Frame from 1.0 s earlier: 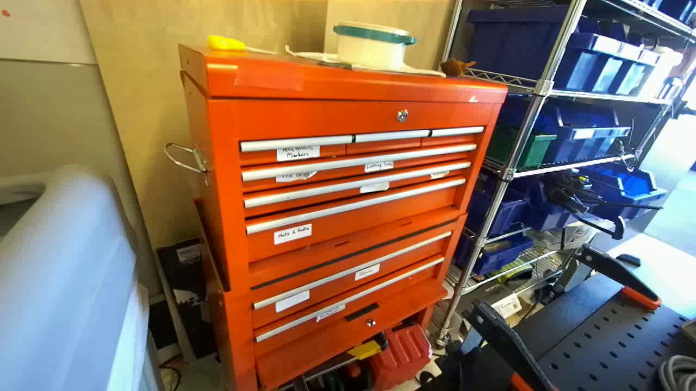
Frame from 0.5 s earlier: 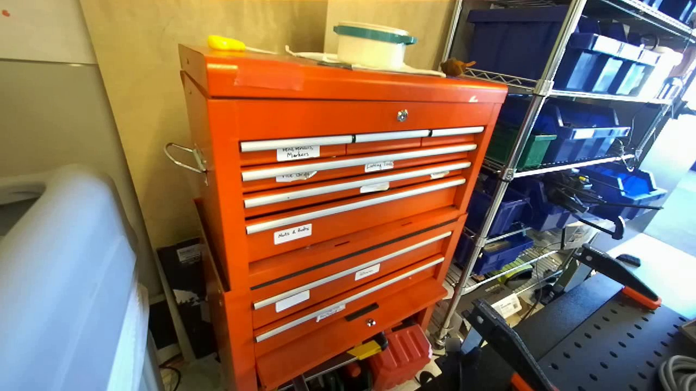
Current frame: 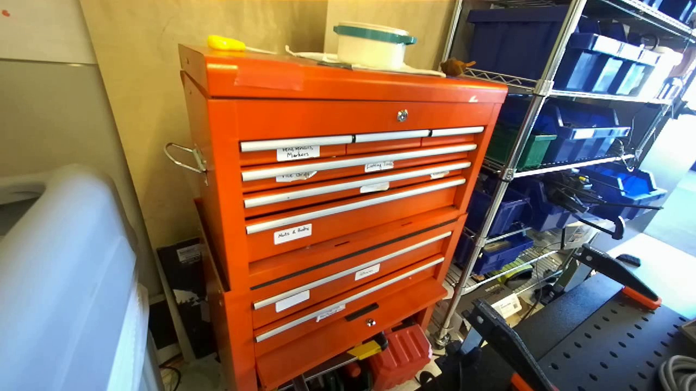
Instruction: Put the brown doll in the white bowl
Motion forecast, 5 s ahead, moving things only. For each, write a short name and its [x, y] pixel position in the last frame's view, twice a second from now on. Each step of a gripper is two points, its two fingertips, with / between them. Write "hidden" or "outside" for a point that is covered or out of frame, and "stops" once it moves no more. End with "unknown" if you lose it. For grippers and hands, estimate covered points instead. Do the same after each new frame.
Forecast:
robot gripper: outside outside [609, 33]/[631, 37] [512, 41]/[562, 58] [470, 35]/[513, 45] [448, 48]/[487, 58] [438, 67]/[469, 75] outside outside outside outside

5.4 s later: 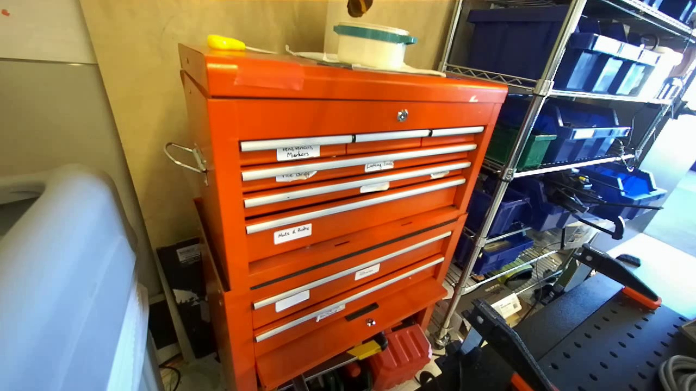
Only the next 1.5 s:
brown doll: [360, 5] [368, 16] [373, 23] hidden
robot gripper: [353, 7]/[367, 8] [360, 17]/[377, 20] [359, 20]/[388, 28] [351, 14]/[396, 28]

